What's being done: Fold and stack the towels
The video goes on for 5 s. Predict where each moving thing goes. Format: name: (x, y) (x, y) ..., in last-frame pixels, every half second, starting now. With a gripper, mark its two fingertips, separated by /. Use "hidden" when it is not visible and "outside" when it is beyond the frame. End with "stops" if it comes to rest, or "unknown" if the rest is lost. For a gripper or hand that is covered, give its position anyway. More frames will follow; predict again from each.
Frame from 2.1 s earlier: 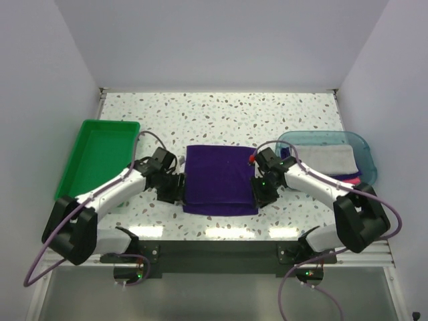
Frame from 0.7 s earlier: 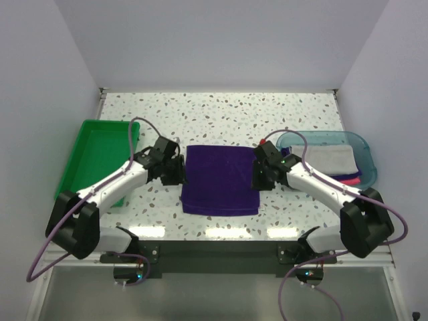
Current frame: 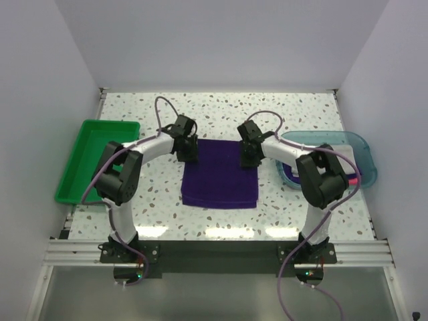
purple towel: (220, 175) (221, 159) (221, 159) (221, 159) (221, 159) (221, 159) (221, 159) (221, 159) (222, 161) (223, 167) (223, 167)
robot's left gripper: (190, 161)/(197, 161) (188, 147)/(200, 146) (175, 167)/(188, 165) (181, 176)/(188, 175) (186, 176)/(187, 176) (186, 176)/(187, 176) (186, 176)/(186, 176) (185, 171)/(185, 171) (185, 182)/(185, 182) (186, 193)/(186, 193) (173, 184)/(188, 183)
robot's right gripper: (243, 167)/(247, 167) (241, 150)/(247, 150) (252, 167)/(260, 169) (253, 173)/(261, 175) (254, 173)/(261, 175) (255, 178)/(259, 180) (256, 179)/(256, 179) (256, 174)/(256, 174) (262, 182)/(262, 182) (261, 189)/(262, 190) (257, 178)/(265, 179)

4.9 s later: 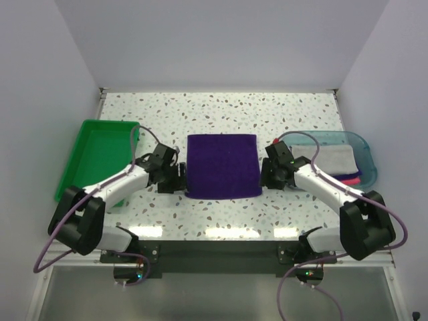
purple towel: (223, 167) (223, 167) (223, 179) (224, 189) stops
robot's left gripper: (174, 192)/(188, 190) (189, 173)/(198, 173) (183, 197)/(193, 197) (176, 165)/(194, 170) (185, 151)/(197, 160) (186, 145)/(194, 155) (187, 148)/(195, 158) (188, 151)/(195, 160) (190, 154)/(195, 161) (191, 156)/(192, 157) (190, 155)/(190, 155)
robot's right gripper: (259, 185)/(267, 186) (244, 178)/(250, 179) (242, 200)/(250, 199) (240, 174)/(252, 168) (256, 151)/(264, 143) (252, 152)/(257, 146) (251, 156)/(254, 151) (253, 156)/(254, 154) (254, 157)/(254, 157) (254, 157)/(254, 157) (254, 153)/(254, 153)

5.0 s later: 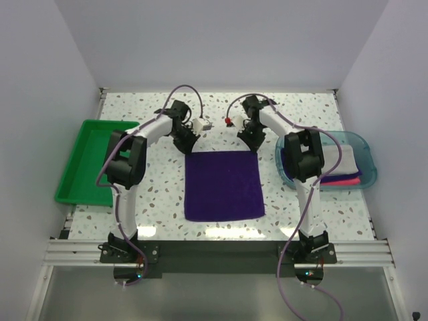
purple towel: (223, 187) (221, 132) (218, 133) (218, 148) (219, 163) (219, 166) (220, 172) (221, 176) (221, 178) stops
robot's left gripper: (190, 154)/(190, 154) (180, 108)/(180, 108) (173, 115)/(173, 115) (181, 131)/(181, 131) (182, 135)/(182, 135) (178, 143)/(178, 143) (182, 158)/(182, 158) (182, 166)/(182, 166) (182, 170)/(182, 170) (181, 174)/(181, 174) (181, 184)/(181, 184)
robot's right gripper: (254, 153)/(254, 153) (258, 102)/(258, 102) (268, 120)/(268, 119) (257, 128)/(257, 128) (250, 128)/(250, 128) (253, 134)/(253, 134) (260, 148)/(260, 148) (262, 162)/(262, 161) (262, 168)/(262, 167) (262, 171)/(263, 171) (261, 180)/(261, 180)

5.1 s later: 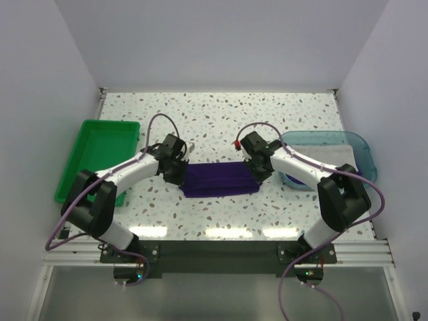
purple towel: (220, 180) (222, 181) (223, 181) (223, 181) (223, 181) (222, 181) (217, 182) (217, 182) (218, 181) (214, 180) (201, 176)
robot's left gripper: (182, 185)/(182, 185) (177, 187)/(185, 189) (179, 179)/(191, 181) (187, 200)/(189, 200) (182, 188)/(188, 187) (187, 191)/(191, 191) (177, 193)/(180, 193) (176, 187)/(180, 186) (180, 176)/(188, 176) (182, 180)/(191, 180) (161, 168)/(181, 171)
robot's right gripper: (260, 180)/(261, 180) (262, 186)/(265, 184) (254, 182)/(261, 179) (254, 190)/(260, 189) (253, 176)/(259, 175) (253, 184)/(258, 184) (254, 185)/(259, 184) (247, 165)/(249, 165) (250, 163)/(256, 162) (254, 166)/(270, 163) (253, 169)/(275, 167)

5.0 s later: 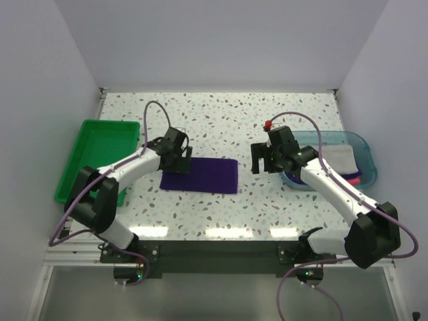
purple towel: (200, 175) (200, 175) (200, 175) (200, 175) (197, 174) (195, 173) (195, 173) (195, 173) (195, 173) (197, 173) (214, 170)
robot's left gripper: (164, 167)/(185, 170) (215, 169)/(235, 180) (233, 179)/(244, 187) (232, 183)/(238, 187) (232, 184)/(232, 184) (225, 178)/(225, 178) (226, 177)/(226, 177) (225, 177)/(225, 177) (225, 177)/(225, 177) (220, 173)/(232, 177) (190, 153)/(213, 158)
robot's right gripper: (253, 169)/(275, 166) (271, 166)/(294, 169) (279, 172)/(302, 177) (279, 174)/(302, 178) (270, 170)/(291, 176) (253, 155)/(268, 167) (237, 157)/(250, 169) (224, 161)/(236, 172) (219, 167)/(227, 175) (223, 172)/(224, 172) (235, 159)/(236, 159)

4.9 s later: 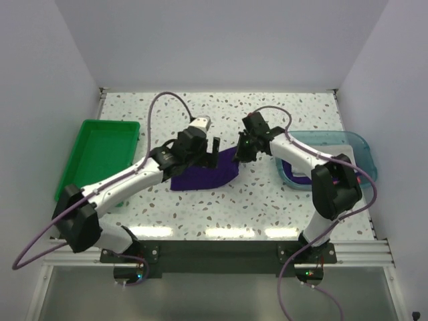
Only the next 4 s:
purple towel: (206, 171) (271, 159) (297, 155) (311, 156) (319, 158) (322, 159) stops
robot's left gripper: (194, 154)/(217, 159) (147, 152)/(171, 152) (144, 157)/(169, 159) (142, 156)/(167, 157) (143, 157)/(168, 158) (146, 153)/(171, 154) (136, 146)/(163, 143) (90, 150)/(118, 144) (66, 161)/(94, 153)
robot's right gripper: (234, 161)/(234, 161) (291, 141)/(292, 141) (336, 141)/(337, 141) (343, 135)/(344, 135) (347, 148)/(355, 147) (348, 135)/(372, 140) (328, 137)/(358, 147) (363, 163)/(401, 174) (383, 175)/(427, 186)

